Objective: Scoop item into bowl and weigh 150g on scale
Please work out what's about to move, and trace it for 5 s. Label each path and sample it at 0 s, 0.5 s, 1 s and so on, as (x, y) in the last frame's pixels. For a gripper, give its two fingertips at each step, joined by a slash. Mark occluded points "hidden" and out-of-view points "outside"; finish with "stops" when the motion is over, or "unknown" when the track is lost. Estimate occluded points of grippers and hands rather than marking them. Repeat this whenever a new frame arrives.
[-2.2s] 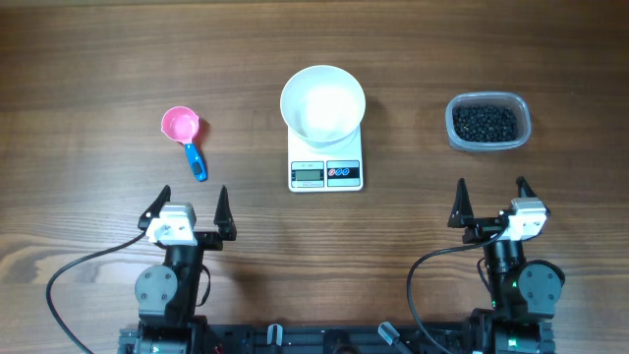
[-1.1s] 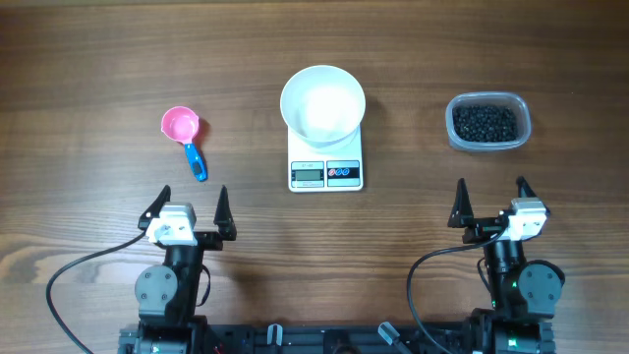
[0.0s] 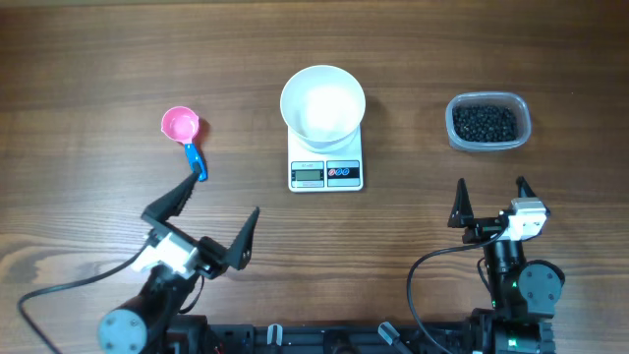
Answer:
left gripper: (198, 171)/(258, 206) (200, 144)/(255, 161) (250, 159)/(274, 162) (260, 152)/(275, 152) (265, 147)/(277, 145) (263, 138)/(274, 136) (263, 137)/(274, 134) (263, 137)/(274, 134) (263, 136)/(274, 133) (273, 137)/(284, 135) (278, 135)/(291, 131)

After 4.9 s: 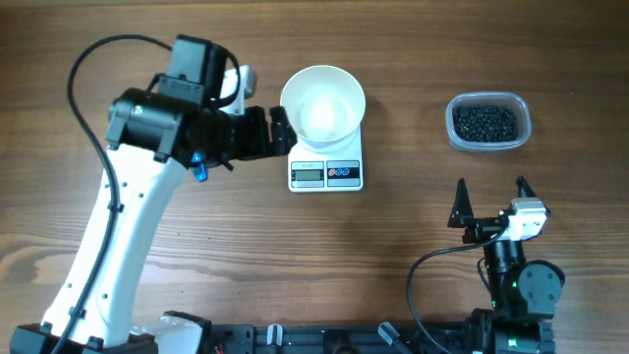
pink scoop with blue handle: (185, 138) (185, 138) (185, 138) (185, 138) (185, 138) (184, 138) (181, 136) (187, 121) (249, 76) (307, 44) (350, 38)
left gripper: (285, 140)/(297, 138) (251, 117)/(266, 105) (133, 135)/(171, 101) (157, 171)/(193, 134) (173, 167)/(201, 141) (184, 162)/(203, 148) (190, 159)/(200, 152) (206, 147)/(214, 140) (270, 104)/(279, 96) (331, 76)/(342, 67) (376, 68)/(389, 57)
right gripper: (462, 178)/(520, 176) (462, 178)/(520, 176) (462, 178)/(520, 176) (462, 178)/(520, 176) (462, 178)/(520, 176) (462, 178)/(520, 176) (462, 178)/(520, 176) (462, 178)/(520, 176) (462, 181)/(510, 175) (465, 183)/(473, 168) (454, 139)/(461, 139)

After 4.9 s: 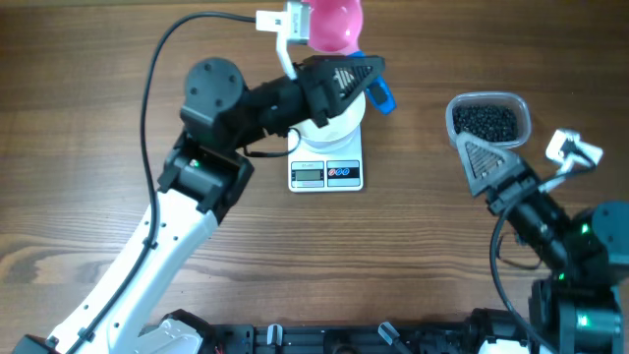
pink scoop with blue handle: (347, 39) (373, 46) (404, 63) (412, 69) (413, 69) (414, 69) (417, 70) (420, 73) (418, 73) (437, 65) (450, 98)
left gripper: (371, 72)/(384, 62) (402, 74)/(417, 62) (433, 95)/(450, 86) (441, 101)/(458, 92) (443, 101)/(460, 92) (444, 100)/(462, 91) (446, 102)/(464, 92) (449, 104)/(467, 95) (432, 110)/(479, 96) (403, 110)/(437, 98) (334, 142)/(358, 132)
right gripper: (459, 135)/(468, 144) (443, 146)/(449, 131) (446, 140)/(455, 132) (460, 136)/(466, 128) (457, 131)/(465, 126) (455, 127)/(464, 125) (454, 126)/(464, 125) (454, 125)/(464, 125) (456, 127)/(464, 125) (459, 111)/(466, 111) (470, 126)/(476, 122)

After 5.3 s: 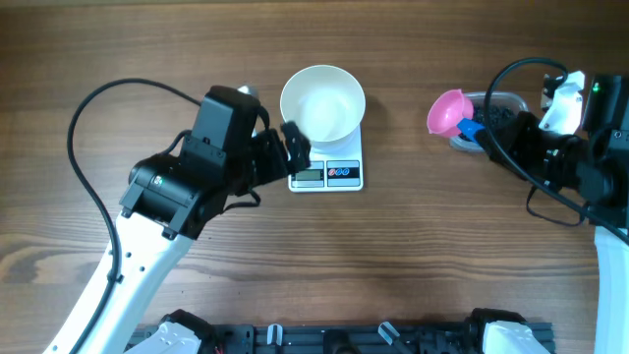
pink scoop with blue handle: (458, 118) (461, 108) (463, 99) (464, 95) (467, 92) stops
left gripper: (293, 161)/(311, 152) (302, 169)/(318, 163) (315, 177)/(327, 172) (335, 179)/(343, 177) (336, 175)/(343, 174) (336, 173)/(342, 172) (337, 174)/(343, 173) (337, 174)/(343, 173) (338, 173)/(343, 172) (340, 169)/(346, 169) (346, 171)/(352, 173)
right gripper: (477, 136)/(483, 129) (478, 127)/(484, 120) (480, 119)/(486, 112) (481, 117)/(487, 110) (482, 114)/(488, 108) stops

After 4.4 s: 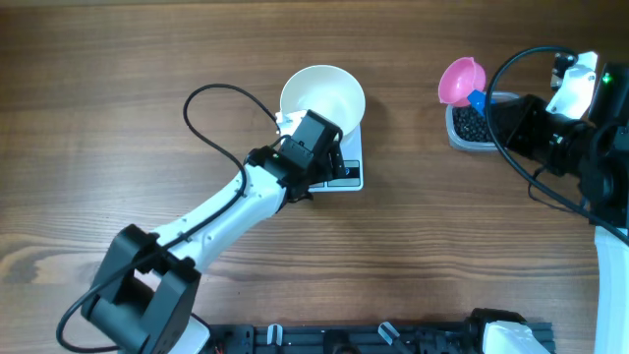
left gripper: (339, 168)/(345, 168) (345, 171)/(350, 172) (348, 172)/(354, 173) (350, 170)/(356, 172) (351, 171)/(357, 173) (347, 170)/(353, 172) (347, 170)/(353, 172) (345, 170)/(351, 172) stops

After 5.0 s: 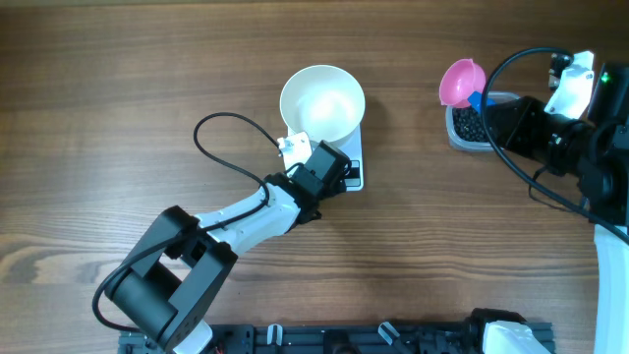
pink scoop with blue handle: (470, 91) (470, 91) (471, 93) (471, 95) (471, 97) (477, 92) (497, 59) (521, 38) (544, 37) (558, 38) (563, 18)
left gripper: (341, 169)/(347, 171) (340, 169)/(346, 171) (339, 170)/(345, 172) (320, 168)/(327, 172) (223, 158)/(234, 166) (170, 165)/(179, 172) stops
right gripper: (483, 113)/(488, 106) (483, 113)/(489, 106) (484, 114)/(490, 107) (485, 115)/(490, 109) (486, 116)/(491, 109) (490, 113)/(496, 106) (506, 84)/(513, 79) (527, 64)/(534, 61) (544, 62)/(551, 59) (555, 60)/(562, 58) (560, 37)/(567, 36)

